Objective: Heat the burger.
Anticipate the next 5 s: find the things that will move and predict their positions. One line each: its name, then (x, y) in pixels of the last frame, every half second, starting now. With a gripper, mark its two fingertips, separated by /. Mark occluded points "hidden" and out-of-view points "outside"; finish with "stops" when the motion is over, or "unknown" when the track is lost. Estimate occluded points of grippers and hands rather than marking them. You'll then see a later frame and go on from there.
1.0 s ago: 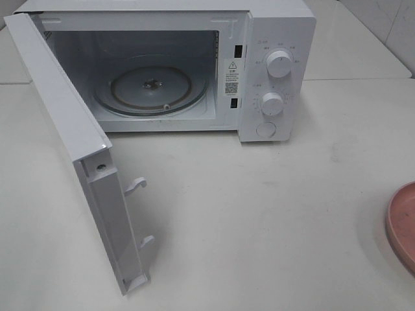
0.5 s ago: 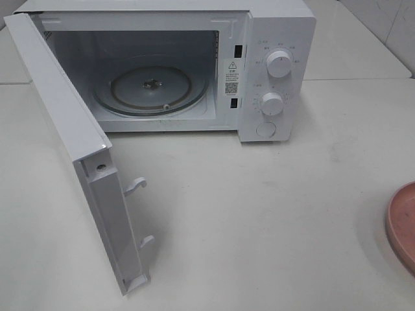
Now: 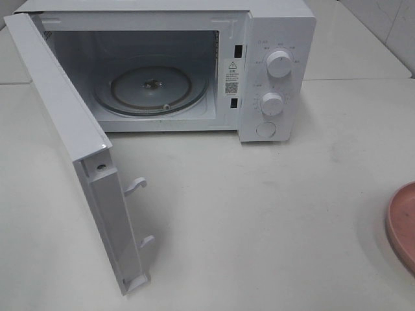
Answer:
white microwave door: (77, 139) (77, 139) (77, 139) (77, 139) (77, 139) (77, 139) (110, 124) (133, 93) (137, 85) (137, 82) (137, 79)
black robot gripper: outside outside outside outside outside outside (89, 107)/(86, 152) (128, 90)/(149, 123) (164, 69)/(195, 95) (195, 62)/(227, 86) (211, 62)/(243, 82)

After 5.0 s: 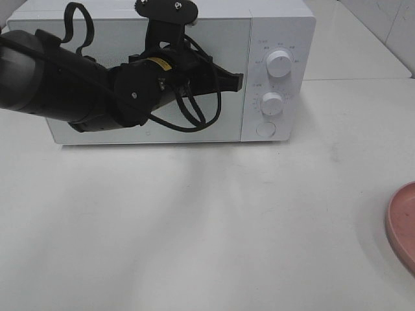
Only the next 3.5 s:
black robot gripper: (211, 62)/(243, 82) (219, 126)/(253, 126) (209, 219)/(233, 222) outside outside outside outside outside

